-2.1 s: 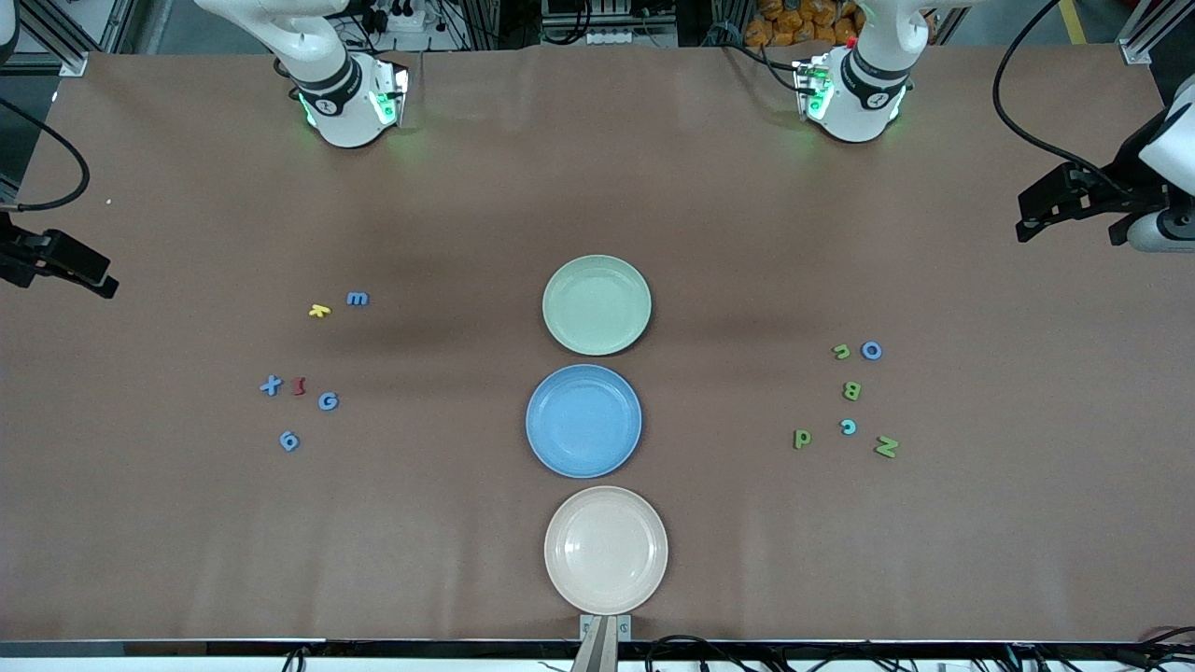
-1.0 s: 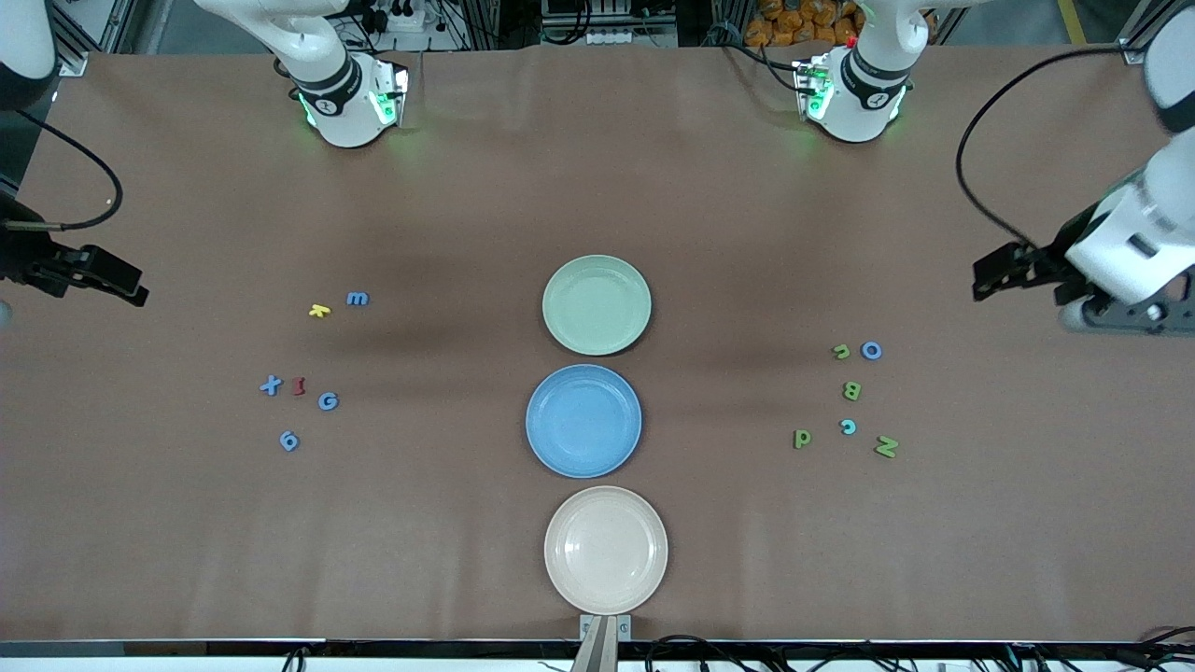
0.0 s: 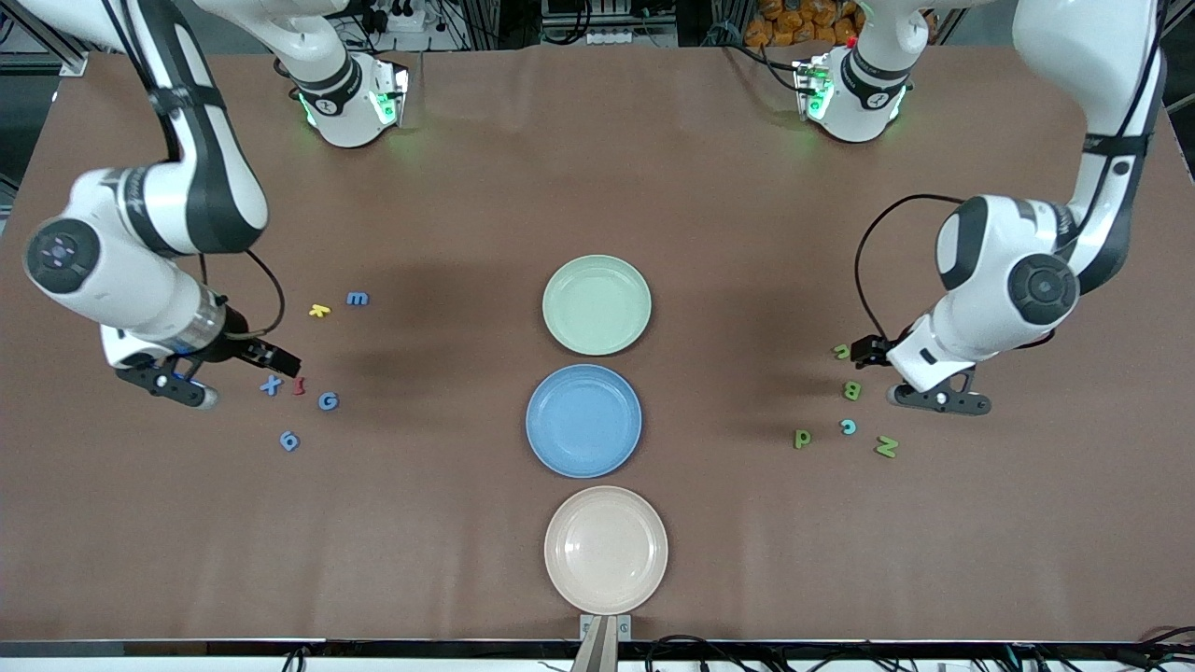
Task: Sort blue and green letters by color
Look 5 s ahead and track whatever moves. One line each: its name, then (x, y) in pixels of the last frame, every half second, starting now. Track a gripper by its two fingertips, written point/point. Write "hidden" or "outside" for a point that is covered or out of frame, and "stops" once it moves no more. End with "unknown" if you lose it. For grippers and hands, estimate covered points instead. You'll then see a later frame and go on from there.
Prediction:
blue letter G: (329, 401) (329, 401) (329, 401) (329, 401) (329, 401) (331, 406) (358, 414) (432, 416) (512, 414) (555, 414) (554, 412)
robot's left gripper: (861, 365)/(916, 372) (833, 384)/(883, 392) (833, 385)/(875, 392) (833, 383)/(870, 392) (835, 385)/(867, 394) (844, 390)/(859, 394) (828, 395)/(843, 399) (724, 357)/(739, 359) (644, 321)/(659, 320) (608, 311)/(625, 308) (611, 337)/(657, 328)
robot's right gripper: (244, 352)/(293, 371) (294, 377)/(337, 394) (307, 388)/(348, 404) (313, 389)/(352, 404) (324, 394)/(344, 402) (326, 397)/(341, 403) (343, 411)/(359, 415) (427, 410)/(445, 412) (510, 413)/(528, 413) (543, 416)/(568, 415) (527, 408)/(576, 410)

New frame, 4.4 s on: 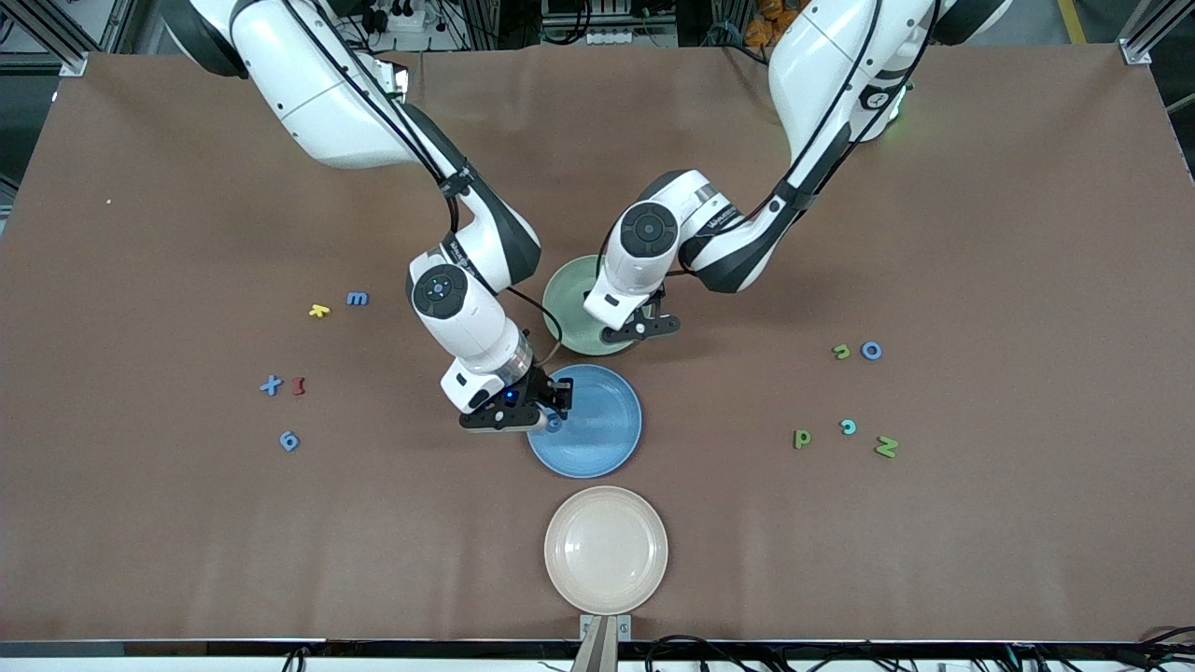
blue lowercase letter g: (289, 441) hidden hidden hidden hidden (289, 441) hidden hidden hidden (301, 450) (387, 447)
robot's left gripper: (610, 311)/(626, 308) (607, 332)/(652, 323) (682, 365)/(734, 362) (747, 364)/(798, 375) (797, 360)/(849, 357) (826, 361)/(874, 349) (834, 353)/(877, 341) (824, 347)/(860, 337) stops
robot's right gripper: (543, 417)/(565, 416) (531, 408)/(580, 410) (445, 419)/(495, 422) (311, 441)/(364, 436) (248, 453)/(299, 430) (259, 450)/(304, 424) (275, 448)/(317, 424) (289, 444)/(305, 435) (288, 445)/(304, 437) (293, 450)/(310, 444) (374, 449)/(391, 448)

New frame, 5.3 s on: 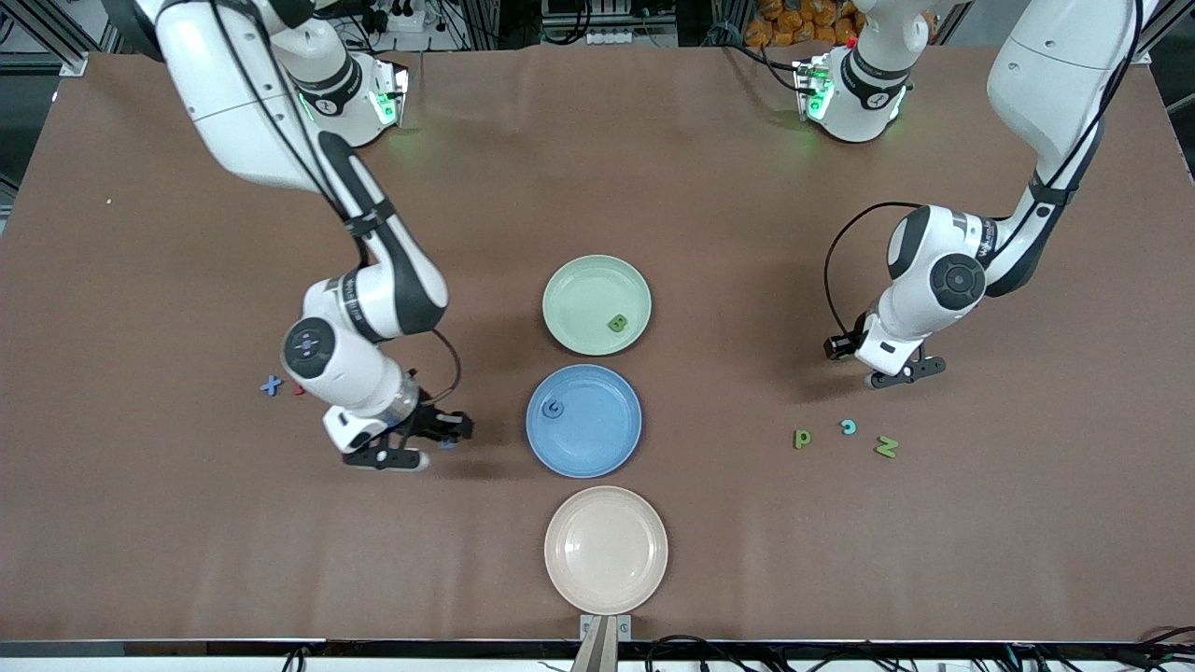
blue lowercase letter g: (448, 441) (527, 413) (577, 394) (593, 400) stops
small green letter u: (840, 351) (840, 351) hidden hidden hidden hidden (596, 329) stops
robot's left gripper: (833, 356)/(861, 348) (835, 356)/(852, 351) (834, 358)/(847, 355) (768, 337)/(781, 333) (677, 320)/(690, 315) (614, 312)/(626, 307) (593, 320)/(625, 307) (616, 369)/(665, 355) (709, 419)/(761, 416) (776, 436)/(829, 439) (784, 436)/(837, 442)
robot's right gripper: (442, 439)/(458, 439) (518, 410)/(535, 411) (569, 391)/(586, 392) (563, 399)/(602, 399) (489, 425)/(537, 425) (392, 423)/(440, 423) (298, 384)/(344, 394) (275, 348)/(315, 371) (299, 327)/(319, 371) (315, 308)/(324, 351) (353, 290)/(360, 334)

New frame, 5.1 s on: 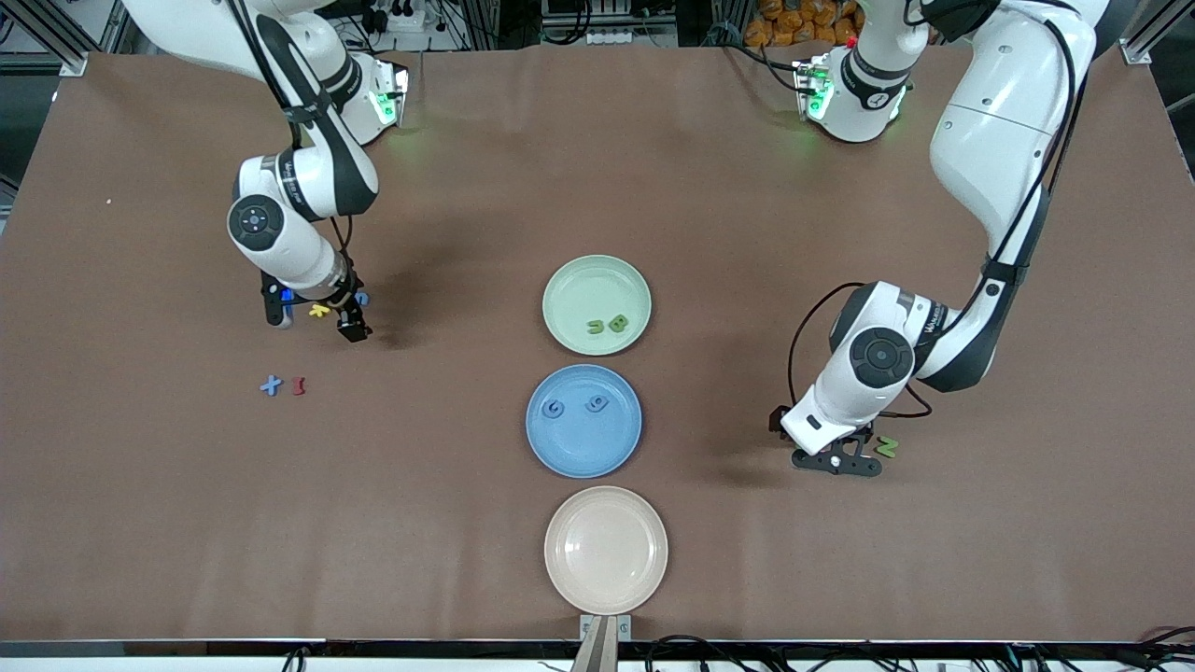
robot's left gripper: (784, 436)/(836, 442) (783, 436)/(830, 441) (783, 438)/(826, 441) (785, 438)/(820, 440) (793, 439)/(810, 440) (791, 442)/(806, 443) (759, 425)/(773, 425) (695, 384)/(709, 382) (624, 331)/(638, 328) (591, 306)/(605, 303) (586, 320)/(620, 310)
robot's right gripper: (359, 288)/(367, 331) (361, 280)/(368, 323) (360, 284)/(366, 326) (353, 290)/(358, 332) (354, 291)/(360, 332) (352, 293)/(360, 333) (344, 299)/(365, 334) (344, 302)/(382, 323) (325, 313)/(371, 312) (331, 307)/(376, 303) (334, 300)/(379, 296)

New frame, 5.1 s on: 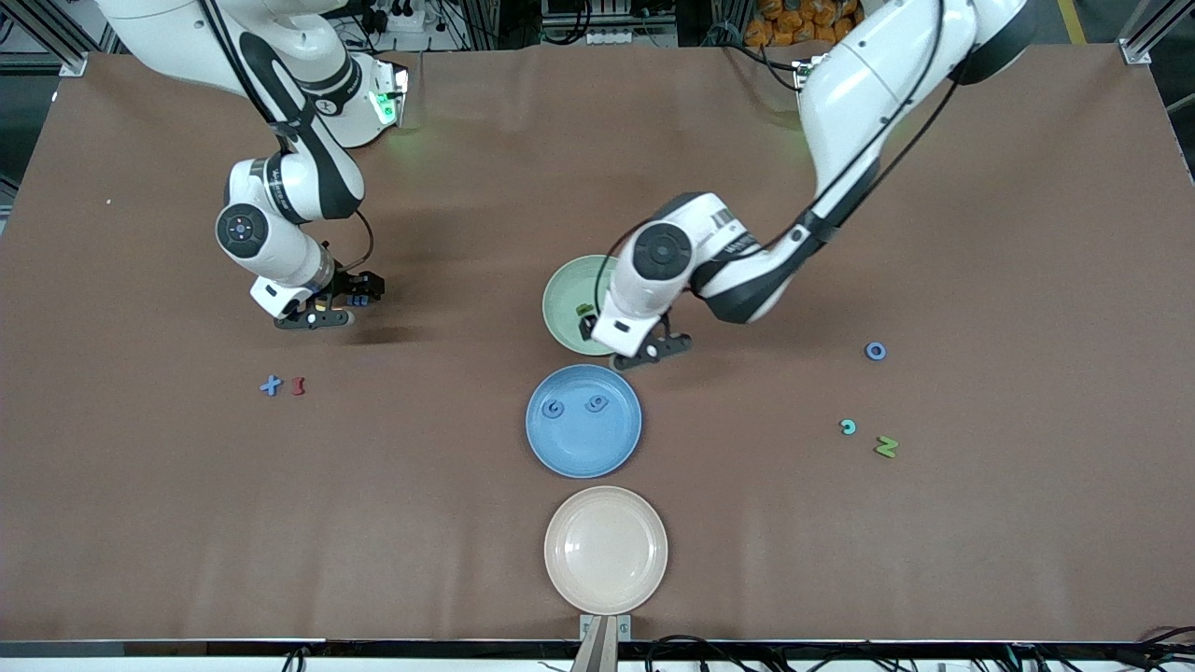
blue letter E: (357, 299) (357, 299) (357, 299) (357, 299) (357, 299) (357, 299) (366, 320) (377, 343) (411, 369) (477, 399) (536, 424)
green letter N: (887, 446) (887, 446) hidden hidden (887, 446) (887, 446) (888, 447) (890, 448) (885, 446) (873, 442) (863, 439)
robot's left gripper: (595, 334)/(635, 321) (717, 408)/(768, 405) (808, 433)/(862, 443) (858, 445)/(911, 462) (866, 445)/(917, 464) (872, 442)/(922, 460) (875, 440)/(924, 458) (878, 445)/(912, 457) (884, 449)/(905, 457) (876, 449)/(896, 457) (847, 431)/(866, 437)
robot's right gripper: (333, 299)/(377, 295) (331, 297)/(375, 294) (334, 297)/(376, 294) (343, 297)/(374, 295) (350, 297)/(373, 296) (351, 297)/(372, 296) (352, 298)/(371, 297) (355, 327)/(375, 328) (408, 377)/(428, 380) (476, 420)/(495, 422) (534, 424)/(555, 423)

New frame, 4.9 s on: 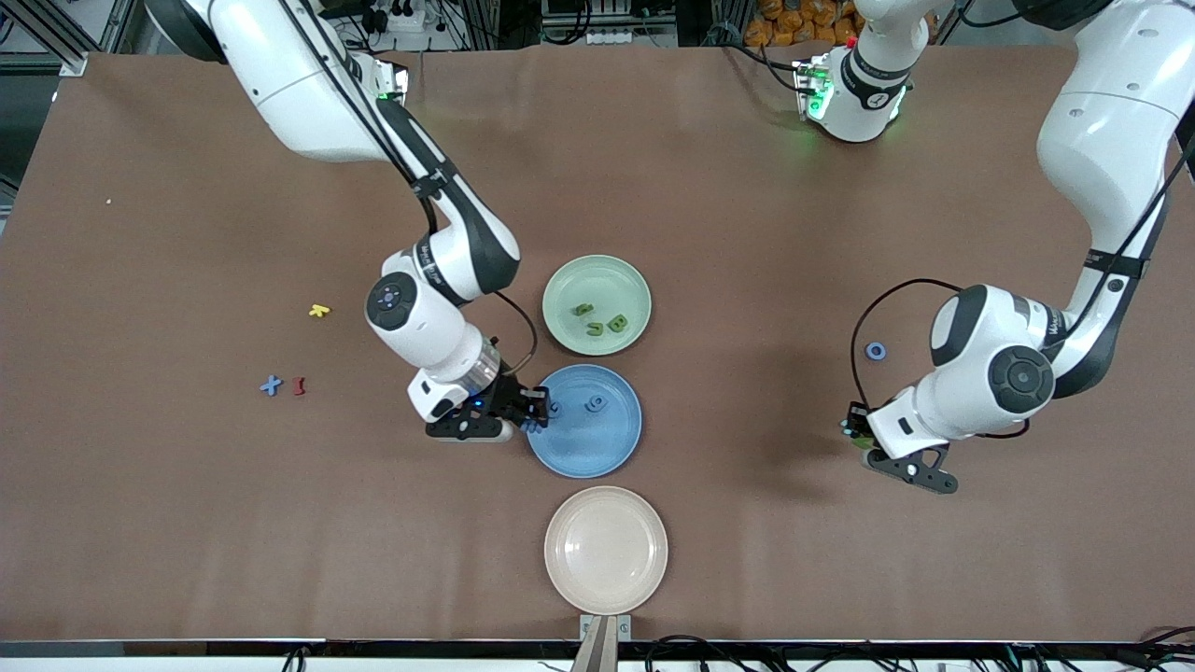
blue letter E: (532, 424) (553, 425) (573, 427) stops
green letter N: (863, 439) hidden hidden hidden hidden hidden hidden (583, 334) stops
robot's left gripper: (856, 435)/(875, 441) (795, 408)/(815, 412) (724, 381)/(744, 382) (619, 334)/(639, 332) (580, 317)/(598, 314) (562, 326)/(601, 319) (602, 347)/(661, 337) (739, 372)/(807, 364) (891, 364)/(962, 363) (970, 314)/(1046, 309) (1034, 272)/(1117, 264)
robot's right gripper: (525, 423)/(546, 423) (565, 410)/(596, 407) (547, 404)/(593, 401) (459, 417)/(506, 414) (348, 412)/(395, 414) (245, 406)/(292, 416) (195, 387)/(237, 405) (214, 376)/(250, 399) (226, 369)/(262, 391) (242, 371)/(278, 392) (245, 373)/(280, 393)

